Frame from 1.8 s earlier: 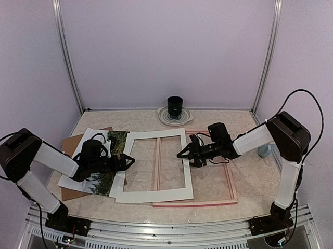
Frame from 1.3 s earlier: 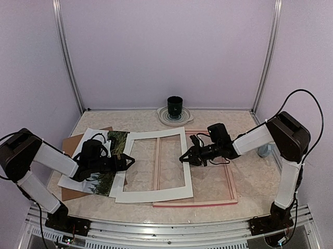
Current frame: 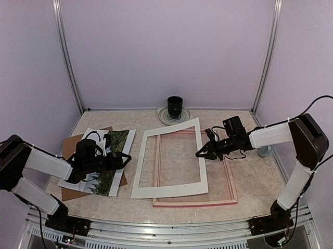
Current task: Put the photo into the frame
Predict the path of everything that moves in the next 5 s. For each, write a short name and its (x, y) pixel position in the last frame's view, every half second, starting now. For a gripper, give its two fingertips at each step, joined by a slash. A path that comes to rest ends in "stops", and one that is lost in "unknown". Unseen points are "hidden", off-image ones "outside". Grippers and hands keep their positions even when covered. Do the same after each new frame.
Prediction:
white mat board: (171, 159) (180, 159) (184, 160) (185, 157) (187, 156) (190, 159) (194, 160) (195, 161) stops
robot's right gripper: (197, 155)/(197, 155) (208, 157)/(208, 157) (214, 159)/(214, 159) (214, 158)/(214, 158) (212, 149)/(213, 149) (218, 156)/(219, 156) (221, 157)/(222, 158) (222, 157)/(224, 157) (222, 157)/(224, 157) (220, 158)/(222, 158) (219, 160)/(227, 160)

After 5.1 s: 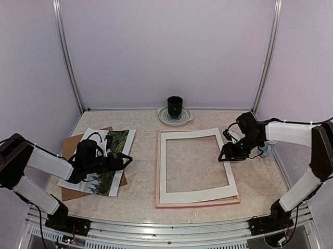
white mat board: (195, 163) (193, 164) (190, 164) (186, 163) stops
pink wooden picture frame: (194, 165) (192, 165) (190, 165) (185, 164) stops
robot's left gripper: (119, 161)/(131, 159) (119, 161)/(131, 159) (118, 160)/(131, 158) (115, 160)/(129, 157) (113, 160)/(130, 160) (115, 160)/(135, 162) (114, 161)/(134, 166) (111, 158)/(130, 161) (109, 159)/(128, 162) (110, 159)/(126, 161) (114, 159)/(129, 163)
robot's right gripper: (219, 160)/(228, 160) (222, 159)/(235, 158) (218, 163)/(230, 163) (210, 164)/(222, 165) (209, 164)/(220, 165) (214, 164)/(226, 163) (215, 165)/(227, 164) (217, 166)/(230, 165) (219, 161)/(231, 160) (220, 163)/(232, 162) (220, 164)/(232, 163)

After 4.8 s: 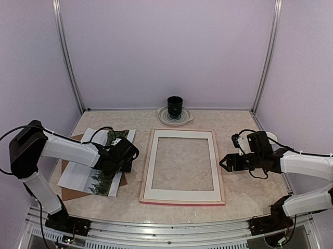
landscape photo with white back: (99, 160) (99, 160) (99, 160) (98, 160) (97, 160) (100, 158) (109, 152) (124, 141) (143, 126) (151, 133) (151, 150)
robot's left gripper: (112, 160)/(127, 162) (116, 161)/(129, 164) (118, 162)/(126, 164) (121, 162)/(124, 163) (120, 162)/(122, 162) (120, 156)/(120, 156) (121, 142)/(121, 142) (128, 132)/(129, 132) (144, 114)/(144, 114) (129, 105)/(129, 105) (124, 140)/(124, 140)

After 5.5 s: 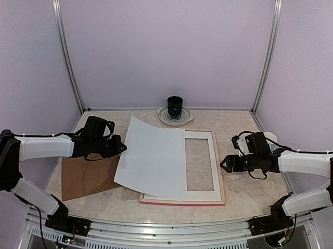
landscape photo with white back: (155, 159) (158, 161) (163, 162) (166, 163) (169, 163) (172, 163) (176, 163) (179, 163) (181, 162) (182, 163) (183, 160)
robot's left gripper: (125, 148)/(125, 148) (128, 154)/(128, 154) (132, 156)/(134, 155) (136, 156)/(137, 155) (139, 155)/(140, 155) (141, 158)/(142, 157) (145, 158)/(146, 158) (151, 152)/(152, 152) (160, 141)/(161, 140) (161, 158)/(164, 155) (165, 157)/(166, 156)
robot's right gripper: (221, 165)/(233, 164) (220, 166)/(233, 165) (220, 167)/(233, 167) (220, 169)/(233, 168) (219, 170)/(232, 169) (218, 171)/(231, 170) (218, 171)/(230, 170) (215, 167)/(227, 167) (216, 166)/(228, 166) stops

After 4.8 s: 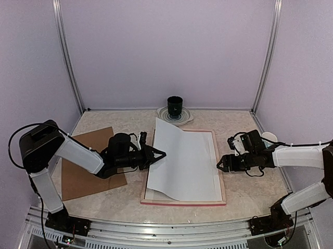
landscape photo with white back: (182, 162) (184, 157) (188, 148) (191, 149) (191, 152) (188, 157) (185, 160) (184, 161) stops
robot's left gripper: (164, 157)/(165, 155) (167, 155)/(167, 154) (177, 139)/(177, 139) (181, 141)/(181, 140) (175, 149)/(176, 147) (170, 153)/(173, 149) (165, 157)/(169, 152) (160, 158)/(169, 152) (156, 157)/(169, 151) (155, 158)/(170, 153) (148, 154)/(166, 151)

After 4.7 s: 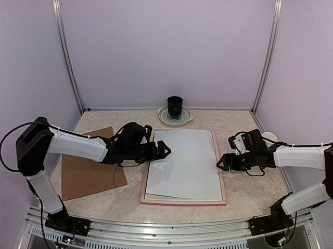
robot's left gripper: (153, 156)/(170, 151) (146, 154)/(165, 151) (145, 152)/(164, 150) (143, 158)/(162, 160) (141, 159)/(161, 161) (139, 159)/(160, 162) (127, 151)/(148, 150) (93, 154)/(110, 146) (67, 160)/(82, 148) (58, 171)/(71, 157) (57, 176)/(69, 162)
robot's right gripper: (218, 165)/(230, 165) (217, 165)/(230, 166) (218, 164)/(228, 165) (211, 156)/(220, 156) (205, 160)/(213, 159) (202, 158)/(211, 157) (191, 144)/(203, 142) (154, 145)/(168, 141) (136, 159)/(149, 154) (140, 166)/(153, 161) (140, 167)/(153, 161)

